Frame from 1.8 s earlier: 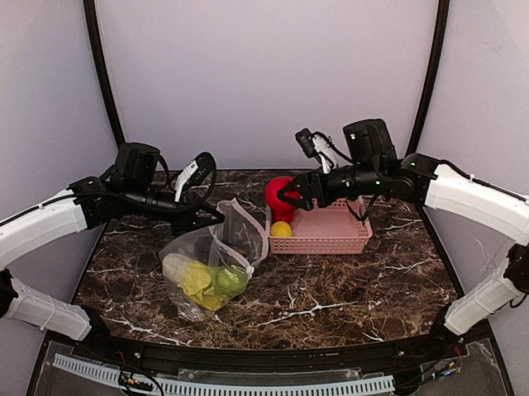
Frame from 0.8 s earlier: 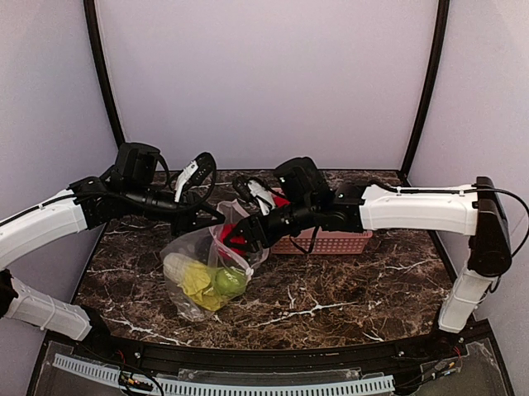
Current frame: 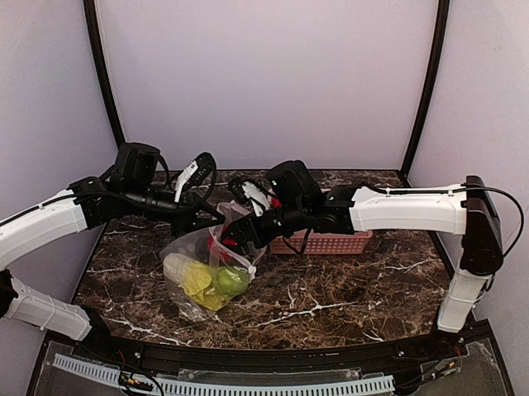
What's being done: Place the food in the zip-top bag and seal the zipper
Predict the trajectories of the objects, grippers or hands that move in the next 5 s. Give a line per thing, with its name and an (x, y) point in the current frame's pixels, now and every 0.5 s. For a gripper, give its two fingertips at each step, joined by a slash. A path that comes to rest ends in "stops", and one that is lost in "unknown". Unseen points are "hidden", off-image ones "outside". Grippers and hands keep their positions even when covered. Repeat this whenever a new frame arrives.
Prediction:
clear zip-top bag: (213, 260) (214, 260) (215, 260) (213, 255) (224, 207) (208, 224) (212, 229) (214, 231) (217, 233) stops
red tomato: (226, 245) (226, 248) (228, 248) (225, 248) (214, 214) (197, 231) (203, 236) (205, 238) (207, 240) stops
napa cabbage: (195, 280) (195, 280) (195, 280) (196, 278) (241, 239) (206, 263) (209, 266) stops
round green fruit: (231, 280) (231, 280) (231, 280) (232, 276) (229, 243) (205, 263) (208, 266) stops
dark purple eggplant: (215, 250) (215, 250) (215, 250) (213, 248) (238, 213) (216, 228) stops
robot's left gripper: (224, 219)/(224, 219) (223, 219)/(223, 219) (223, 218)/(223, 219) (221, 216)/(222, 217) (182, 165)/(182, 166) (181, 180)/(182, 180) (188, 188)/(188, 188) (193, 184)/(194, 184) (197, 194)/(197, 195) stops
robot's right gripper: (218, 244)/(240, 231) (227, 234)/(251, 219) (255, 236)/(275, 229) (252, 229)/(252, 229) (225, 177)/(225, 177) (234, 208)/(235, 208) (234, 210)/(245, 206) (265, 180)/(294, 174) (285, 207)/(313, 206) (279, 231)/(304, 231) (273, 231)/(297, 231)

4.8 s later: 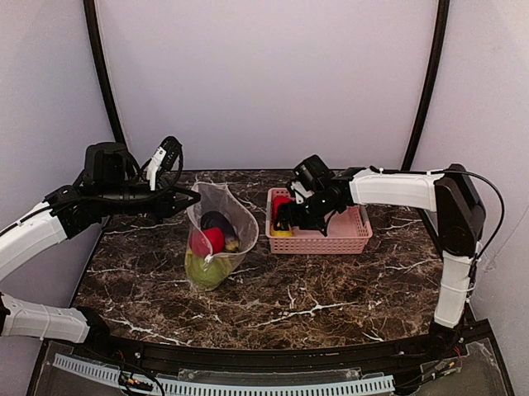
yellow lemon: (281, 231) (283, 231) (282, 230) (282, 230) (285, 228) (287, 192) (256, 182) (229, 216) (232, 252) stops
robot's right gripper: (275, 227)/(299, 228) (273, 233)/(297, 234) (277, 234)/(299, 235) (276, 235)/(296, 235) (278, 233)/(296, 233) (282, 195)/(301, 195) (250, 191)/(264, 184) (220, 230)/(235, 219) (226, 235)/(246, 223) (227, 233)/(247, 220) (249, 196)/(271, 186)

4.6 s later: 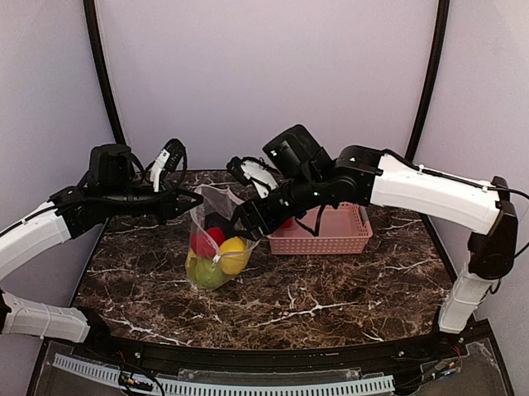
red bell pepper: (283, 212) (283, 212) (283, 212) (283, 212) (283, 212) (284, 211) (285, 211) (285, 210) (287, 205) (284, 181) (257, 184)
robot's right gripper: (229, 231)/(249, 217) (255, 193)/(278, 185) (283, 195)/(308, 193) (279, 209)/(305, 207) (274, 210)/(299, 208) (278, 215)/(301, 212) (279, 215)/(299, 212) (280, 214)/(297, 212) (283, 212)/(300, 210) (282, 187)/(300, 182) (258, 202)/(268, 191)

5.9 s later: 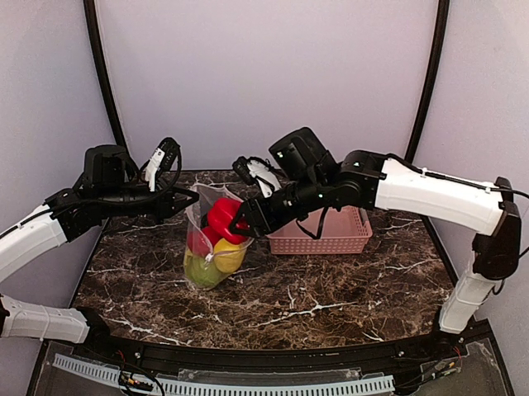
clear zip-top bag: (217, 235) (218, 235) (219, 235) (219, 235) (218, 235) (217, 234) (236, 244) (255, 254) (256, 249) (256, 244) (257, 242)
yellow lemon: (229, 254) (232, 253) (232, 254) (231, 254) (231, 254) (230, 253) (244, 256) (258, 258) (255, 252) (252, 246) (251, 245)
red bell pepper: (229, 220) (221, 226) (221, 240) (222, 243) (221, 242) (220, 242) (223, 247) (226, 253) (224, 245) (222, 237) (222, 236)
napa cabbage: (206, 266) (207, 265) (207, 265) (207, 265) (206, 265) (206, 264) (243, 276) (281, 289) (278, 285) (275, 281) (274, 280)
round green fruit: (206, 271) (209, 271) (208, 271) (208, 271) (208, 270) (207, 270) (223, 278) (240, 285) (238, 278) (235, 270) (234, 269)
dark purple eggplant: (217, 228) hidden (218, 228) (218, 228) (218, 227) (217, 227) (249, 240) (281, 253) (280, 250) stops
pink plastic basket: (318, 223) (318, 223) (318, 223) (318, 223) (318, 223) (318, 223) (326, 225) (333, 227) stops
robot's left gripper: (197, 196)/(197, 196) (197, 196)/(197, 196) (197, 196)/(197, 196) (197, 196)/(197, 196) (197, 196)/(197, 196) (197, 196)/(198, 197) (216, 174)/(217, 175) (203, 194)/(218, 208) (193, 237)/(201, 245) (196, 228)/(200, 231) (200, 226)/(202, 228)
robot's right gripper: (231, 229)/(247, 222) (214, 229)/(235, 219) (212, 226)/(237, 211) (235, 208)/(257, 197) (239, 219)/(255, 211) (244, 220)/(244, 220) (248, 198)/(248, 198) (255, 207)/(255, 207) (255, 196)/(255, 196) stops

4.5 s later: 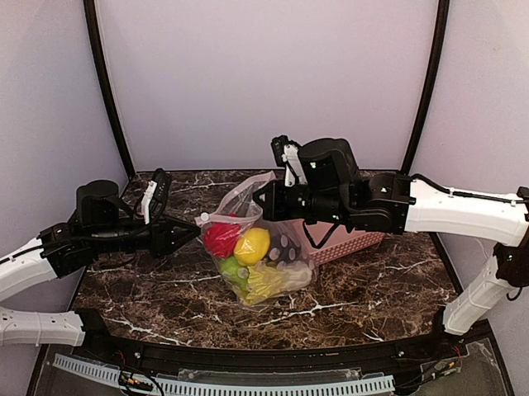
clear zip-top bag: (256, 243) (257, 242) (258, 241) (258, 240) (256, 242) (237, 254) (227, 255) (227, 255) (227, 255) (228, 255) (230, 248)
red tomato: hidden hidden hidden hidden hidden (209, 243) (216, 233) (216, 233) (216, 233) (217, 232) hidden
yellow lemon: (252, 246) (251, 245) (250, 245) (250, 245) (244, 245) (212, 246) (201, 242) (201, 242) (201, 242) (202, 242) (210, 230)
red bell pepper: (222, 237) (222, 235) (222, 234) (223, 233) (219, 236) (193, 253) (185, 255) (185, 255) (185, 255) (186, 254) (190, 236)
napa cabbage: (275, 280) (274, 280) (274, 279) (274, 279) (271, 277) (257, 269) (252, 262) stops
round green fruit: (235, 270) (234, 268) (233, 267) (233, 266) (230, 267) (218, 274) (212, 268) (212, 268) (212, 268) (212, 268) (212, 258)
dark purple eggplant: (279, 247) (278, 246) (278, 246) (278, 246) (274, 246) (253, 244) (243, 240) (243, 240) (243, 240) (244, 240) (245, 236)
robot's left gripper: (196, 228)/(200, 231) (200, 225)/(202, 227) (200, 227)/(205, 230) (200, 225)/(205, 228) (204, 226)/(204, 226) (203, 212)/(203, 212) (180, 210)/(188, 214) (152, 257)/(168, 249) (154, 271)/(166, 258) (162, 267)/(168, 258) (166, 245)/(167, 244)
robot's right gripper: (254, 196)/(254, 196) (254, 196)/(254, 196) (253, 196)/(253, 196) (253, 196)/(253, 196) (253, 196)/(253, 196) (268, 172)/(291, 168) (268, 184)/(295, 169) (261, 205)/(286, 190) (261, 206)/(286, 192) (261, 205)/(286, 191) (262, 202)/(287, 188)

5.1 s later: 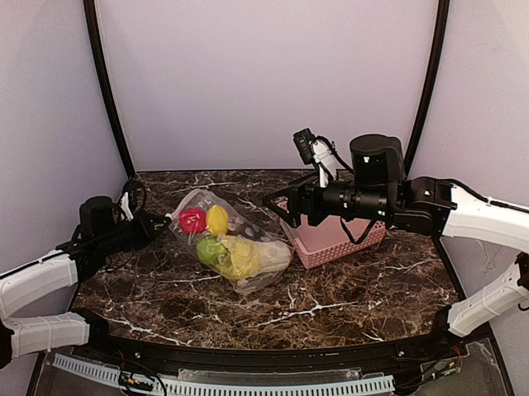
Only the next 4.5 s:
clear zip-top bag: (231, 242) (235, 220) (222, 232) (222, 235) (226, 235) (248, 237) (260, 244) stops
red tomato: hidden (233, 202) (249, 237) (249, 243) (252, 244) (265, 247) hidden hidden hidden hidden
yellow lemon: (217, 220) (240, 202) (225, 242) (224, 248) (226, 248) (237, 251) (246, 265) (251, 276) (250, 274) (250, 272)
red bell pepper: (193, 220) (223, 174) (264, 226) (265, 233) (266, 234) (275, 238) (271, 251) (273, 259) (271, 255) (270, 252)
napa cabbage: (253, 257) (243, 252) (183, 252) (182, 255) (187, 255) (216, 257) (237, 265) (236, 276) stops
round green fruit: (212, 250) (225, 229) (192, 230) (192, 234) (195, 234) (213, 234) (228, 246) (225, 259) (225, 257) (225, 255)
dark purple eggplant: (246, 233) (255, 227) (215, 258) (215, 263) (219, 263) (245, 266) (267, 270) (269, 268) stops
robot's left gripper: (168, 221)/(169, 221) (195, 170)/(195, 170) (207, 179)/(207, 180) (204, 185)/(204, 186) (203, 187)/(203, 187) (201, 187)/(201, 188) (216, 204)/(214, 210) (216, 218)/(210, 229) (219, 227)/(216, 234) (220, 227)/(218, 231)
robot's right gripper: (264, 199)/(289, 186) (272, 196)/(298, 175) (283, 169)/(306, 148) (274, 201)/(293, 183) (268, 219)/(275, 211) (292, 205)/(292, 205) (290, 219)/(290, 219) (291, 212)/(291, 212) stops

